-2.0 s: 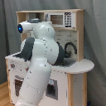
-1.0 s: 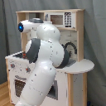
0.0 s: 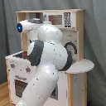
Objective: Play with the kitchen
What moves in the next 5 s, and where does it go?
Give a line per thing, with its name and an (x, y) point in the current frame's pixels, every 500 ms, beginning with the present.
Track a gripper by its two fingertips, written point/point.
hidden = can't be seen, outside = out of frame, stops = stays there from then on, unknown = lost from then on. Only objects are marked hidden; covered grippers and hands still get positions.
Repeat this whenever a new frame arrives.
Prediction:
white robot gripper: (45, 23)/(46, 23) (43, 23)/(45, 23) (42, 23)/(44, 24) (40, 23)/(46, 23) (36, 22)/(46, 23) (32, 19)/(41, 20) (27, 17)/(37, 17) (23, 14)/(33, 14) (19, 11)/(28, 10) (16, 9)/(25, 9) (13, 6)/(21, 6)

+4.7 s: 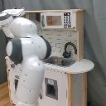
white robot gripper: (15, 8)/(24, 8) (11, 5)/(20, 6) (8, 3)/(17, 4) (8, 2)/(17, 5) (9, 2)/(17, 7) (10, 3)/(18, 9) (11, 4)/(19, 11) (12, 6)/(21, 14) (14, 8)/(23, 17) (17, 10)/(25, 20) (21, 13)/(28, 23)

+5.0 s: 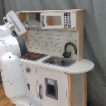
white robot gripper: (21, 13)/(28, 23) (26, 15)/(31, 25) (29, 16)/(34, 26) (33, 16)/(36, 26) (36, 17)/(38, 27) (38, 18)/(40, 24) (41, 20)/(41, 22) (40, 20)/(41, 22) (40, 21)/(40, 22) (40, 21)/(40, 23) (41, 22)/(41, 24)

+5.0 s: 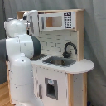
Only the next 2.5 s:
white robot gripper: (41, 22)/(41, 24) (41, 22)/(41, 24) (42, 23)/(42, 25) (43, 23)/(43, 25) (43, 23)/(43, 25) (42, 23)/(42, 25)

